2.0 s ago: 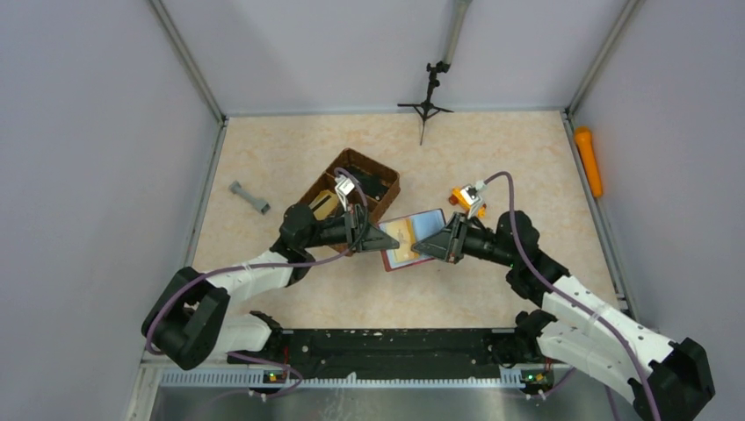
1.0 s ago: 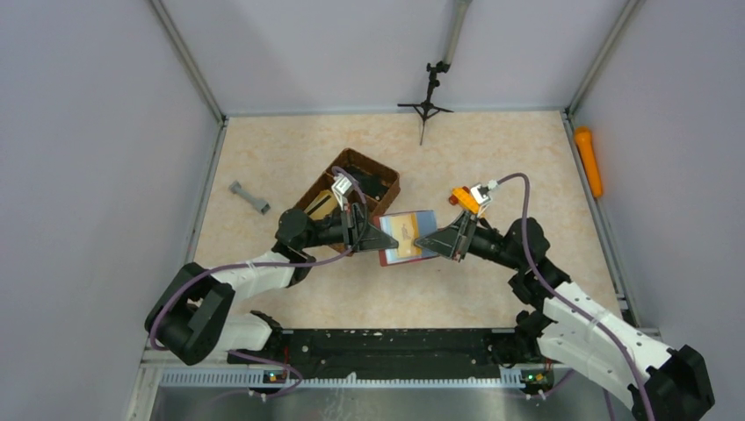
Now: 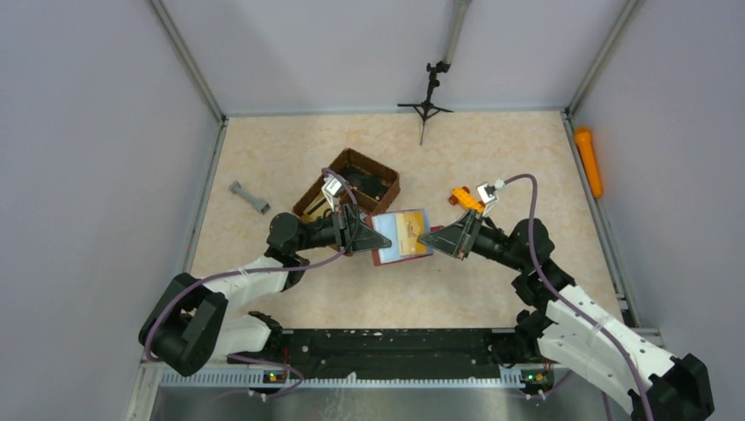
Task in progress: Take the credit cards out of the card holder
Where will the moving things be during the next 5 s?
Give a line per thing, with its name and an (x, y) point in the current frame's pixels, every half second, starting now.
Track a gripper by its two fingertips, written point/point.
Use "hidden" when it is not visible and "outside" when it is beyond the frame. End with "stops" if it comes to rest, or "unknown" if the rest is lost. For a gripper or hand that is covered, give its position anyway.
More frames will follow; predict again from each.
red card holder: (402, 237) (401, 237) (394, 237) (381, 239) (383, 250) (389, 263) (389, 269) (382, 278) stops
gold credit card: (411, 234) (410, 234) (414, 233) (423, 230) (427, 229) (425, 229) (422, 235) (418, 241) (416, 243) (412, 248) (410, 249)
robot's left gripper: (391, 242)/(391, 242) (391, 243)/(391, 243) (383, 238)/(383, 238) (374, 243)/(374, 243) (376, 251)/(376, 251) (385, 265)/(385, 265) (373, 266)/(381, 265) (374, 243)/(385, 248) (402, 239)/(406, 242) (409, 238)/(409, 238) (409, 238)/(409, 238)
robot's right gripper: (420, 236)/(420, 236) (415, 236)/(415, 236) (423, 232)/(423, 232) (426, 234)/(426, 234) (437, 229)/(437, 229) (426, 230)/(426, 230) (428, 237)/(428, 237) (424, 243)/(424, 243) (421, 245)/(421, 245) (415, 250)/(415, 250) (413, 250)/(413, 249)

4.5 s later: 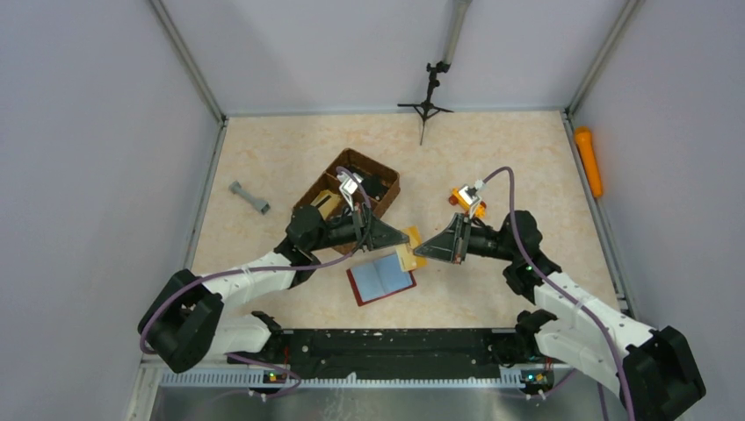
silver card with black stripe: hidden hidden hidden hidden hidden (400, 249) (398, 246) (398, 242) (394, 240) (373, 231) (348, 224)
robot's left gripper: (409, 238)/(409, 238) (409, 238)/(409, 238) (409, 238)/(409, 238) (407, 242)/(408, 242) (403, 243)/(404, 243) (400, 250)/(403, 247) (394, 249)/(394, 248) (394, 245)/(394, 245) (389, 243)/(389, 243) (366, 230)/(366, 230) (345, 216)/(345, 216)

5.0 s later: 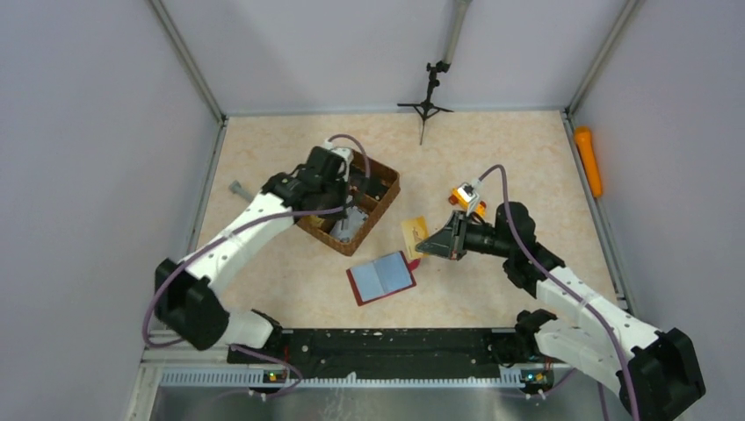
gold credit card: (416, 237) (419, 237) (423, 237) (426, 237) (426, 236) (426, 234) (423, 236) (396, 231) (366, 226) (352, 223) (352, 223)
robot's left gripper: (345, 215)/(345, 215) (341, 212)/(343, 214) (336, 211)/(362, 221) (402, 229)/(412, 231) (423, 224)/(422, 224) (424, 227)/(423, 227) (422, 234)/(422, 234) (372, 191)/(373, 191) (326, 199)/(326, 199) (336, 202)/(338, 204) (334, 236)/(352, 243)
robot's right gripper: (417, 246)/(417, 246) (423, 248)/(423, 248) (428, 247)/(428, 247) (425, 246)/(425, 246) (424, 244)/(424, 244) (425, 242)/(425, 242) (423, 243)/(425, 242) (428, 244)/(434, 242) (430, 242)/(436, 239) (425, 242)/(432, 241) (420, 250)/(436, 251)

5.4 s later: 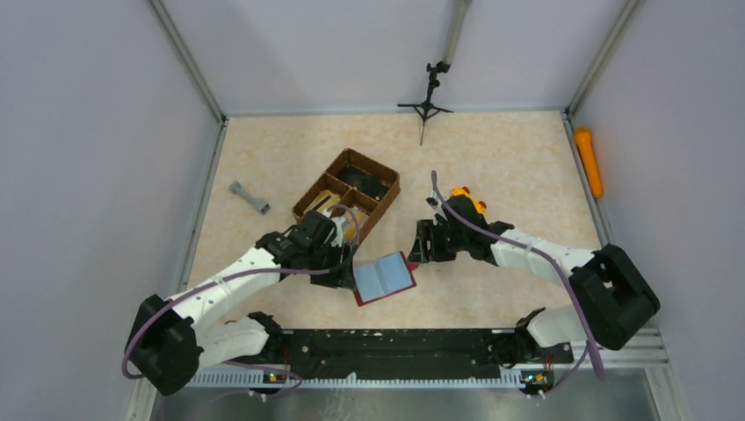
red card holder: (382, 278) (386, 276) (389, 273) (387, 273) (385, 275) (383, 277) (381, 277) (380, 277) (382, 275) (391, 262) (391, 262)
robot's left gripper: (340, 285)/(356, 287) (349, 293)/(363, 292) (356, 293)/(364, 291) (369, 290)/(370, 290) (366, 289)/(366, 289) (355, 289)/(355, 289) (349, 286)/(349, 286) (325, 265)/(325, 265) (299, 251)/(305, 248) (284, 241)/(310, 230) (259, 226)/(292, 215)
robot's right gripper: (409, 260)/(423, 259) (416, 259)/(416, 259) (419, 249)/(419, 249) (391, 259)/(391, 259) (378, 269)/(388, 269) (374, 263)/(392, 261) (384, 260)/(384, 260) (385, 280)/(385, 280) (377, 264)/(377, 264) (400, 239)/(400, 239) (485, 202)/(490, 203)

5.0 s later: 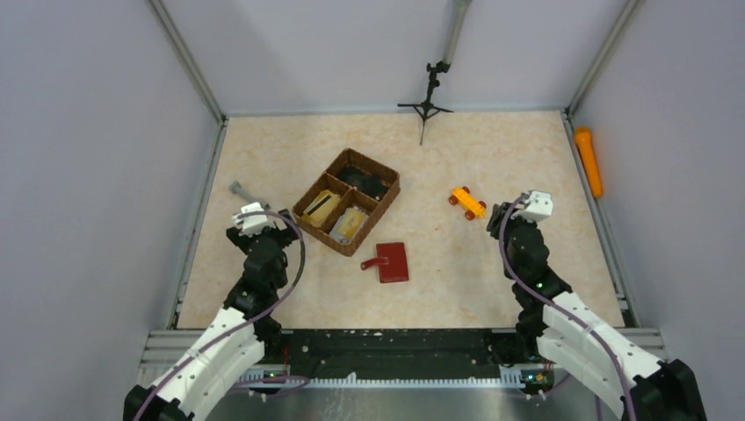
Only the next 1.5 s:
robot's left gripper: (253, 224)/(286, 212) (235, 233)/(266, 220) (254, 203)/(285, 198) (255, 204)/(286, 200)
robot's right gripper: (497, 205)/(509, 207) (503, 213)/(537, 218) (507, 201)/(539, 208) (506, 201)/(539, 208)

